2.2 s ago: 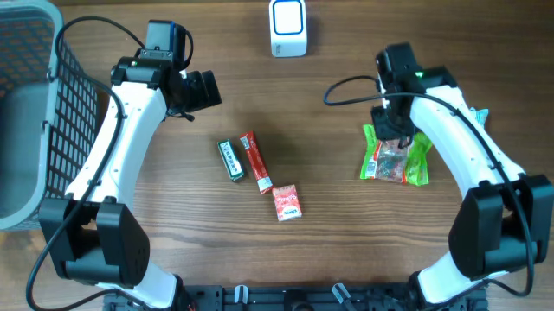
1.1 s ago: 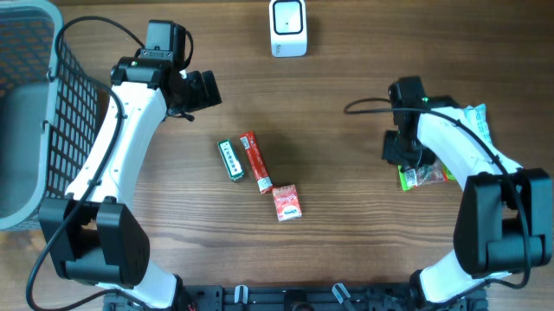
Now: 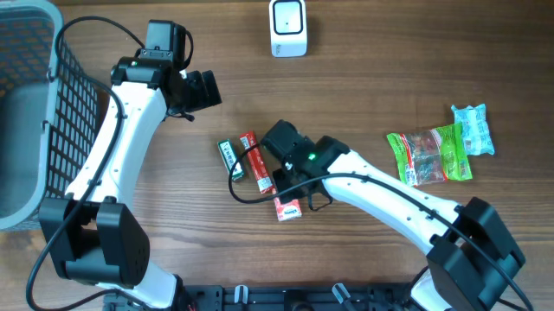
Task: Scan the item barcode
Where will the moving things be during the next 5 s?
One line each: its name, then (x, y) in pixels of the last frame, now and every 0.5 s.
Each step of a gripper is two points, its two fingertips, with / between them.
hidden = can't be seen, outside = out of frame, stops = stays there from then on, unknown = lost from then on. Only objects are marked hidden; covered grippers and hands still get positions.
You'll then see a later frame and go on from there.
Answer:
small pink tissue pack: (287, 202) (287, 202) (287, 202) hidden hidden (327, 170) (330, 170) (336, 169) (341, 168) stops
right gripper: (285, 200)/(275, 176) (280, 215)/(270, 195) (279, 215)/(269, 197) (291, 206)/(283, 189) (301, 191)/(294, 173) (314, 181)/(309, 162) (324, 179)/(321, 158) (331, 180)/(329, 159) (338, 181)/(337, 159) (342, 168)/(339, 146) (328, 170)/(325, 144)

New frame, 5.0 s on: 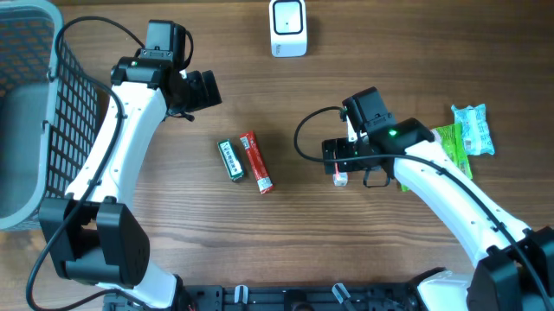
small pink tissue pack: (341, 167) (341, 167) (341, 167) (341, 167) (341, 167) (341, 167) (341, 167) (333, 168) (320, 170) stops
right gripper: (328, 170)/(325, 144) (334, 177)/(332, 152) (335, 180)/(335, 156) (333, 180)/(333, 155) (335, 177)/(334, 153) (350, 171)/(351, 147) (365, 164)/(367, 142) (340, 171)/(341, 153) (322, 171)/(321, 164) (325, 172)/(325, 165) (327, 174)/(327, 167)

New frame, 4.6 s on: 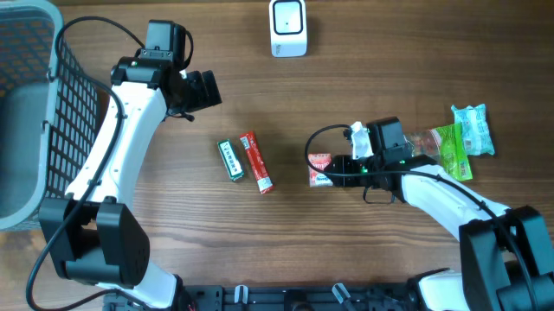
small pink tissue pack: (320, 170) (321, 170) (321, 170) (311, 164) (322, 156) (327, 152) hidden hidden hidden hidden hidden
right gripper: (326, 174)/(326, 167) (327, 174)/(327, 167) (328, 174)/(328, 168) (321, 167)/(321, 163) (330, 161)/(330, 156) (327, 132)/(327, 125) (311, 78)/(310, 68) (295, 36)/(294, 24) (289, 29)/(295, 21) (291, 30)/(297, 21) (338, 71)/(340, 61)

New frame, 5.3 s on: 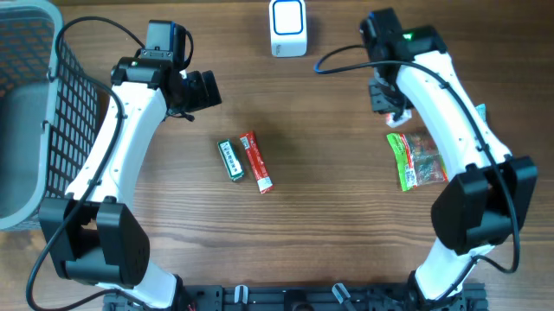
small pink tissue pack: (397, 112) (412, 115) stops
red stick sachet: (256, 162) (256, 162) (256, 162) (256, 162) (256, 162) (256, 162) (257, 161) (276, 155) (315, 150) (323, 156) (323, 156)
right gripper: (386, 111)/(383, 100) (353, 116)/(351, 93) (280, 155)/(273, 133) (253, 196)/(253, 174) (253, 207)/(264, 183) (258, 205)/(271, 182) (261, 195)/(272, 181) (285, 181)/(293, 172) (324, 176)/(331, 168) (332, 182)/(337, 173) (336, 181)/(336, 171)

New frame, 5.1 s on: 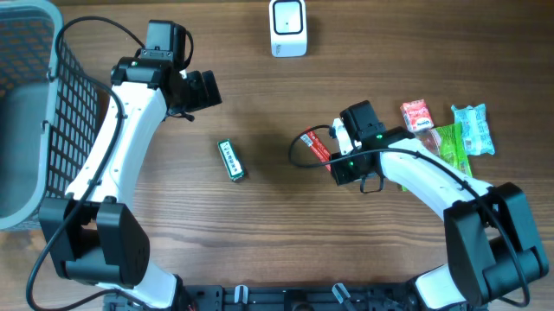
red stick sachet: (323, 156) (323, 156) (327, 154) (332, 138) (327, 95) (320, 46) (313, 12) (305, 34) (304, 36) (311, 24) (324, 48)
right gripper: (337, 181)/(336, 171) (337, 178)/(335, 171) (338, 178)/(336, 170) (343, 172)/(342, 164) (343, 130)/(342, 121) (332, 68)/(335, 63) (321, 21)/(327, 20) (319, 43)/(325, 42) (318, 46)/(324, 45) (325, 35)/(331, 35) (340, 61)/(346, 57)

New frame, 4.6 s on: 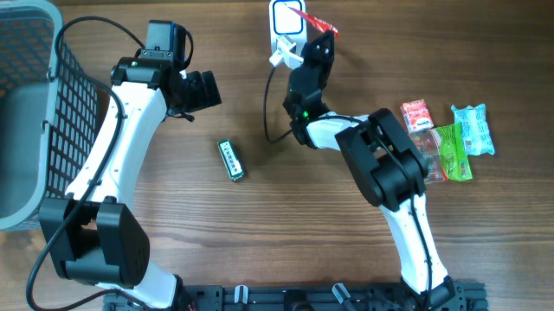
red stick sachet: (313, 21) (327, 54) (400, 112) (430, 135) stops
small green gum box: (231, 160) (231, 160) (231, 160) hidden hidden hidden hidden (309, 152) hidden hidden hidden
right gripper: (327, 33)/(333, 33) (343, 68)/(350, 63) (375, 126)/(377, 105) (336, 161)/(334, 134) (250, 180)/(243, 155) (227, 188)/(216, 164) (271, 168)/(264, 151) (295, 168)/(289, 150) (301, 171)/(295, 149) stops

